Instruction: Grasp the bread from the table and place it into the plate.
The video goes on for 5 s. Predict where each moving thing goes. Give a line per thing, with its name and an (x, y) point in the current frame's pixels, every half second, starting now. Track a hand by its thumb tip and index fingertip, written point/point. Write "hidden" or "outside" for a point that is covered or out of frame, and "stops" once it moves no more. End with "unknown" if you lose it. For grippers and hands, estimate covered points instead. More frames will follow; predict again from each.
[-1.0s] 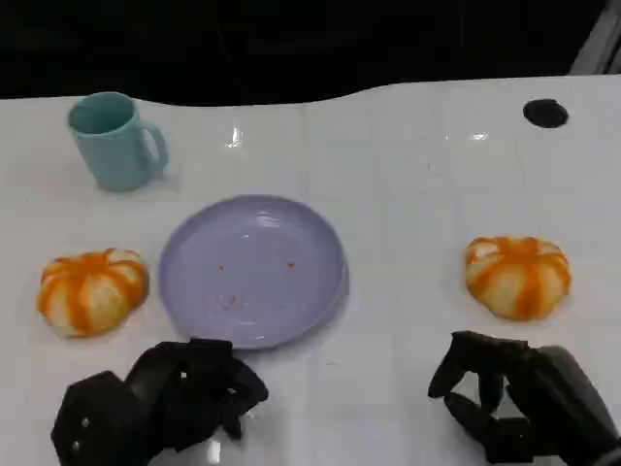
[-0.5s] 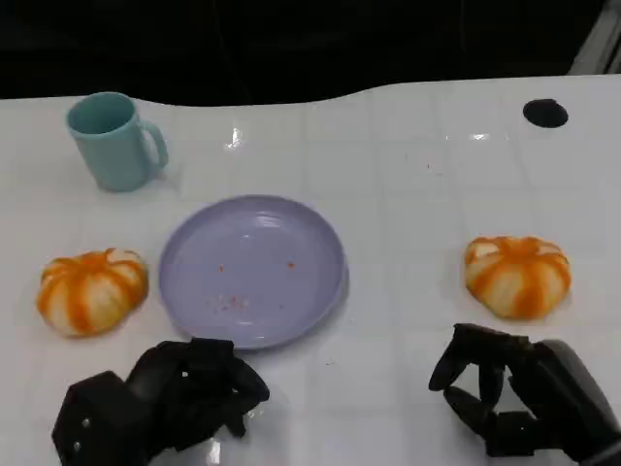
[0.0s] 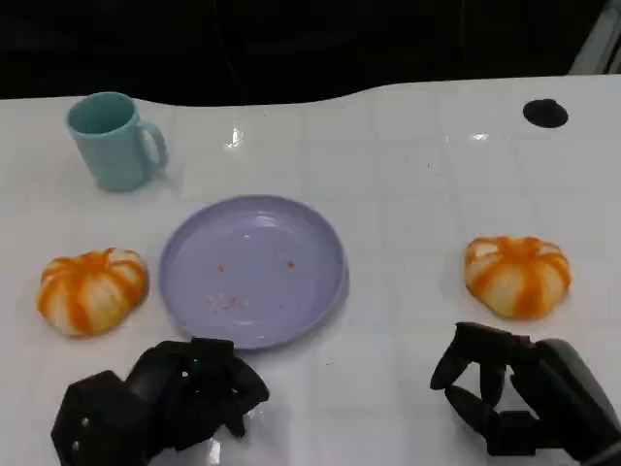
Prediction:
orange-striped round bread: (518, 277) (518, 277) (518, 277) (518, 277) (518, 277) (518, 277) (519, 276) (490, 267) (439, 253) (375, 259) (317, 254)
right black robot hand: (447, 389)/(434, 386) (454, 372)/(437, 323) (461, 354)/(441, 259) (474, 337)/(449, 225) (491, 321)/(459, 209) (508, 323)/(476, 225) (514, 315)/(485, 248) (484, 304)/(460, 252) (434, 296)/(414, 242) (375, 306)/(351, 249) (317, 298)/(292, 240)

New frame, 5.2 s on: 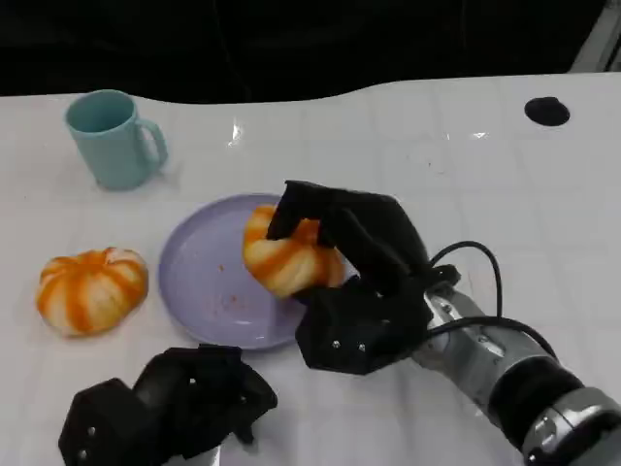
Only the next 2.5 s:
orange-striped round bread: (293, 251) (279, 275) (268, 294) stops
right black robot hand: (294, 294)/(269, 236) (300, 307)/(268, 226) (317, 323)/(278, 222) (377, 350)/(337, 260) (431, 370)/(398, 324) (466, 388)/(440, 384)

